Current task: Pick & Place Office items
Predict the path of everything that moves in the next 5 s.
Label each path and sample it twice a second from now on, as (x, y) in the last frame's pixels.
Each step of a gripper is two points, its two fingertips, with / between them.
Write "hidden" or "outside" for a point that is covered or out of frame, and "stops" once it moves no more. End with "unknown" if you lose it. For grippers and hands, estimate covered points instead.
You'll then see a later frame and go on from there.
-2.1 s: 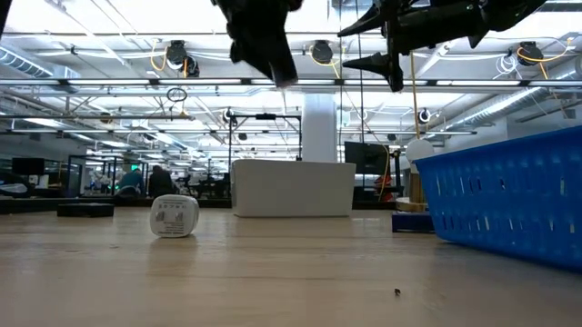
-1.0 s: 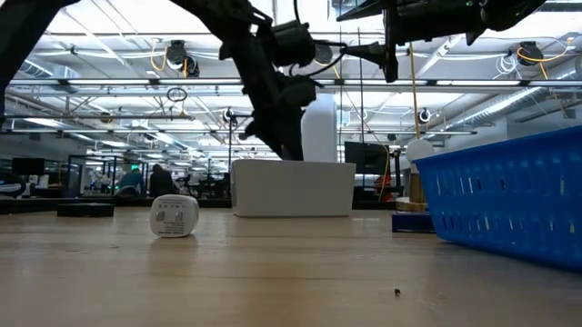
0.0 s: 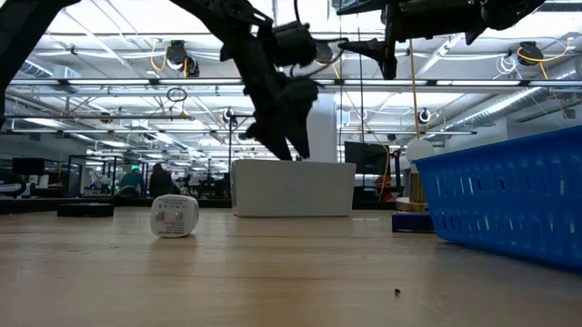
robot's left gripper: (293, 164)/(308, 156) (291, 65)/(302, 53) outside outside outside outside (193, 15)/outside (141, 118)/(212, 107) (150, 166)/(225, 162) (139, 168)/(210, 170) (137, 168)/(208, 170)
robot's right gripper: (343, 11)/(345, 38) outside/(357, 6) outside outside outside outside outside/(428, 24) outside/(435, 25) outside/(434, 22) outside/(431, 15) outside/(430, 15)

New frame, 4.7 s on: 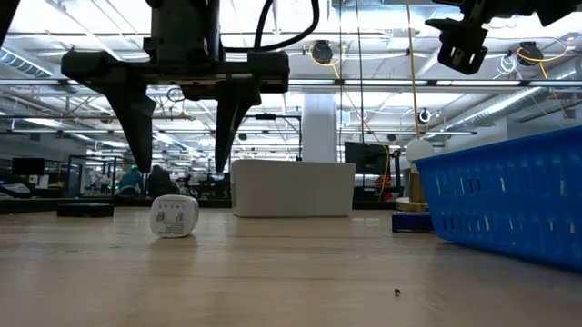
white plug charger: (174, 216) (174, 216) (174, 216) (174, 216) (177, 216) (217, 164) (264, 102) (276, 91) (278, 116) (282, 145) (283, 163)
robot's left gripper: (140, 168)/(210, 170) (130, 183)/(204, 186) (119, 231)/(200, 238) (131, 233)/(209, 238) (162, 234)/(196, 236) (192, 209)/(225, 209) (247, 112)/(272, 109) (268, 100)/(285, 98) (274, 121)/(286, 119) (286, 163)/(299, 160) (278, 172)/(297, 169)
robot's right gripper: outside/(431, 15) outside/(430, 15) outside/(426, 7) outside/(426, 7) outside/(426, 7) outside/(426, 7) outside/(423, 10) outside/(411, 22) outside/(403, 32) (399, 4)/(399, 39) (398, 6)/(398, 40)

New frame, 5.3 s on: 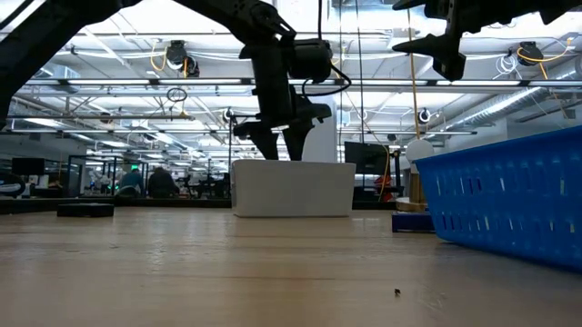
robot's left gripper: (278, 172)/(297, 169) (303, 112)/(314, 107) (299, 30)/(307, 20) (300, 9)/outside outside (300, 23)/(308, 10) (315, 7)/outside outside outside (158, 20)/(162, 10) (127, 38)/(125, 30)
robot's right gripper: (398, 6)/(398, 40) (397, 5)/(398, 39) (400, 5)/(394, 33) (422, 9)/(415, 28) (443, 26)/(437, 46) (450, 36)/(443, 56) (445, 56)/(438, 74) (448, 114)/(442, 125) stops

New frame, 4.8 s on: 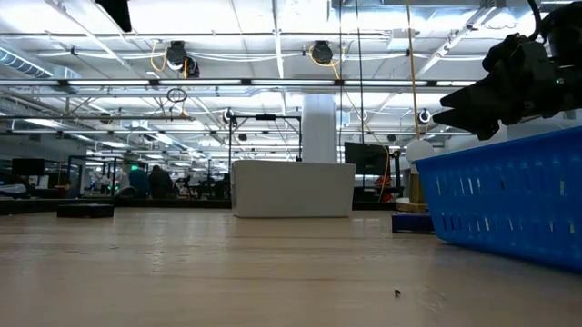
flat black box: (85, 210) (85, 210) (85, 210) (85, 210) (85, 210) (85, 210) (85, 210) (85, 210) (85, 210) (85, 210) (105, 198)
robot's left gripper: (132, 34)/(131, 27) (114, 74)/(123, 71) (95, 102)/(117, 102) (71, 108)/(117, 111) (79, 172)/(125, 168) (65, 195)/(109, 192) (65, 198)/(110, 198) (58, 202)/(102, 203) (60, 215)/(106, 216) (63, 218)/(108, 220) (69, 218)/(101, 220)

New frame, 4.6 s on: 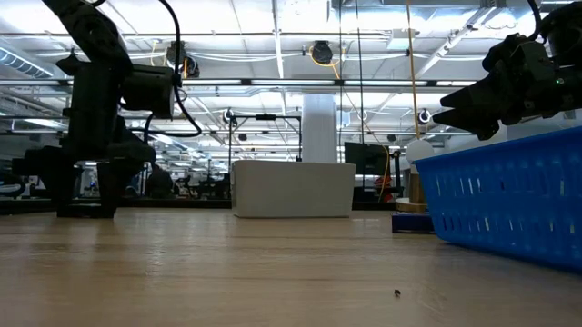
flat black box: (85, 210) (110, 195) (134, 181) (158, 166) (222, 88) (272, 14) (311, 1) hidden hidden (477, 15) (486, 36)
robot's left gripper: (63, 218)/(108, 221) (69, 218)/(100, 221) (86, 214)/(115, 214) (150, 179)/(175, 167) (228, 108)/(246, 79) (276, 35)/outside (315, 2)/outside outside outside (485, 4)/outside (489, 83)/(531, 38)

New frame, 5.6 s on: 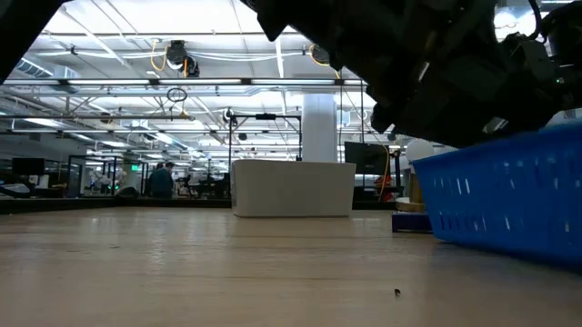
robot's left gripper: (490, 139)/(534, 112) (501, 140)/(549, 112) (498, 131)/(558, 105) (459, 56)/(503, 14) (378, 46)/(401, 1) (242, 53)/(259, 8) (162, 42)/(188, 5) (93, 4)/outside outside outside outside

